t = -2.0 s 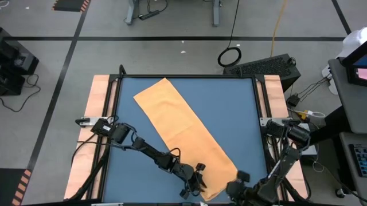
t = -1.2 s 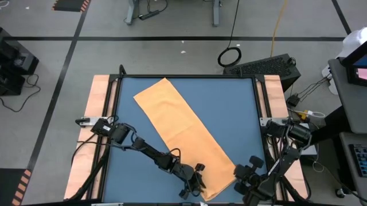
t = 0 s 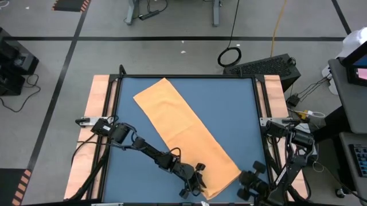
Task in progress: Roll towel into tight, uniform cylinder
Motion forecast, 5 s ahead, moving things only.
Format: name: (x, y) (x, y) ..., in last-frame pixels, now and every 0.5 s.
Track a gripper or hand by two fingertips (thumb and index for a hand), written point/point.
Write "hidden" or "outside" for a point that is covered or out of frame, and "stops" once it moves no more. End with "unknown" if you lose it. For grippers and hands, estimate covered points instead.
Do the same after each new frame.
robot's left gripper: (206, 188)/(204, 192) (206, 194)/(204, 198) (207, 190)/(205, 194) (210, 188)/(207, 191) (205, 190)/(202, 194) (204, 189)/(202, 193) (205, 190)/(202, 193) (204, 192)/(201, 196) (203, 198)/(200, 202) (203, 176)/(202, 179) (190, 175)/(190, 176)
robot's right gripper: (241, 173)/(241, 173) (245, 171)/(245, 171) (244, 172)/(244, 172) (244, 172)/(244, 172) (242, 170)/(242, 170) (247, 176)/(247, 176) (239, 175)/(239, 175) (240, 168)/(240, 168) (244, 166)/(244, 166) (239, 172)/(239, 172) (225, 183)/(225, 183)

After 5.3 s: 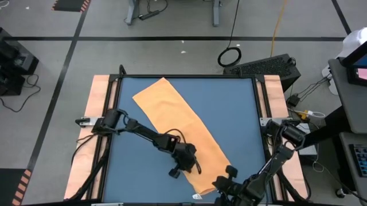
robot's left gripper: (190, 172)/(189, 173) (190, 182)/(190, 183) (191, 180)/(190, 182) (184, 152)/(183, 162) (179, 139)/(179, 145) (180, 139)/(180, 145) (180, 139)/(180, 145) (180, 141)/(180, 147) (169, 121)/(169, 127) (151, 108)/(153, 113) (149, 101)/(152, 105)
robot's right gripper: (213, 183)/(213, 183) (201, 190)/(201, 190) (205, 186)/(205, 186) (207, 187)/(207, 187) (213, 179)/(213, 179) (208, 191)/(208, 191) (210, 195)/(210, 195) (209, 195)/(209, 195) (197, 175)/(197, 175) (182, 155)/(182, 155) (184, 157)/(184, 157)

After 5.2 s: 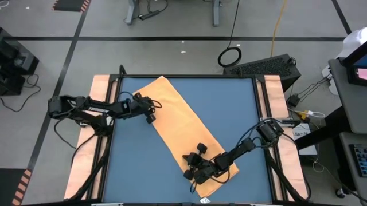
robot's left gripper: (152, 103)/(155, 107) (158, 102)/(161, 107) (160, 80)/(161, 81) (162, 79)/(162, 80) (161, 78)/(161, 79) (162, 82)/(162, 82) (167, 96)/(167, 96) (164, 100)/(164, 100) (163, 99)/(163, 100) (171, 115)/(171, 115) (172, 126)/(172, 126)
robot's right gripper: (183, 156)/(183, 156) (187, 156)/(187, 156) (185, 146)/(185, 146) (188, 144)/(188, 144) (197, 155)/(197, 155) (209, 162)/(209, 162) (210, 154)/(210, 154) (200, 124)/(200, 124) (197, 114)/(197, 114) (207, 139)/(207, 139) (223, 158)/(225, 156)

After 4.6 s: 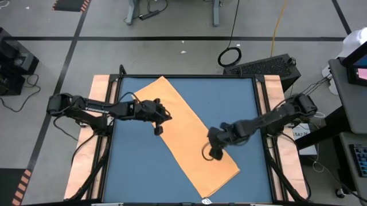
operator's hand: outside outside outside outside outside outside outside outside outside (134, 203)/(136, 195) (130, 194)/(136, 183)
robot's left gripper: (172, 117)/(172, 118) (172, 128)/(172, 128) (174, 134)/(174, 134) (175, 132)/(175, 133) (175, 132)/(175, 132) (175, 132)/(175, 132) (175, 132)/(175, 132) (178, 132)/(178, 132) (184, 118)/(184, 120) (167, 76)/(168, 79) (157, 73)/(157, 78)
robot's right gripper: (212, 144)/(212, 144) (225, 162)/(228, 159) (236, 170)/(240, 166) (236, 173)/(241, 169) (235, 175)/(240, 171) (236, 173)/(241, 170) (235, 172)/(240, 169) (238, 170)/(238, 170) (241, 165)/(241, 165) (245, 154)/(245, 154) (246, 152)/(246, 152)

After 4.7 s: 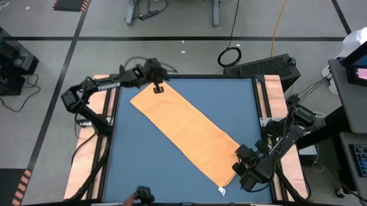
operator's hand: (134, 203)/(136, 195) (128, 190)/(136, 178) (131, 190)/(140, 178) (135, 190)/(144, 180) outside outside (118, 203)/(121, 195) (116, 203)/(120, 196) (121, 201)/(126, 191) (119, 201)/(125, 193) (118, 204)/(120, 199)
robot's left gripper: (163, 71)/(164, 74) (157, 74)/(156, 81) (163, 77)/(160, 83) (163, 80)/(161, 84) (153, 91)/(153, 91) (153, 95)/(154, 97) (144, 87)/(144, 94) (143, 86)/(143, 92) (149, 88)/(147, 94) (146, 89)/(144, 93) (145, 86)/(145, 86)
robot's right gripper: (245, 152)/(245, 152) (246, 152)/(246, 152) (244, 154)/(245, 154) (244, 154)/(244, 154) (246, 152)/(246, 151) (242, 145)/(242, 145) (241, 146)/(241, 146) (241, 147)/(241, 147) (238, 150)/(238, 149) (238, 151)/(238, 150) (242, 139)/(242, 138)

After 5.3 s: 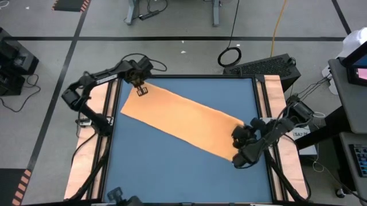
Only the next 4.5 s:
orange towel: (183, 120) (187, 128) (189, 136) (187, 138) (186, 134) (186, 135) (186, 136) (187, 141) (187, 144) (187, 146)
robot's left gripper: (139, 82)/(139, 82) (139, 101)/(139, 101) (134, 120)/(134, 120) (130, 118)/(130, 119) (128, 117)/(128, 117) (127, 119)/(127, 120) (128, 128)/(128, 128) (123, 136)/(123, 136) (123, 148)/(123, 148) (120, 150)/(120, 150)
robot's right gripper: (245, 124)/(245, 124) (244, 131)/(244, 131) (244, 137)/(244, 137) (245, 120)/(245, 120) (251, 118)/(251, 118) (252, 118)/(252, 118) (253, 123)/(253, 123) (253, 133)/(253, 133) (249, 146)/(249, 146) (253, 150)/(253, 150)

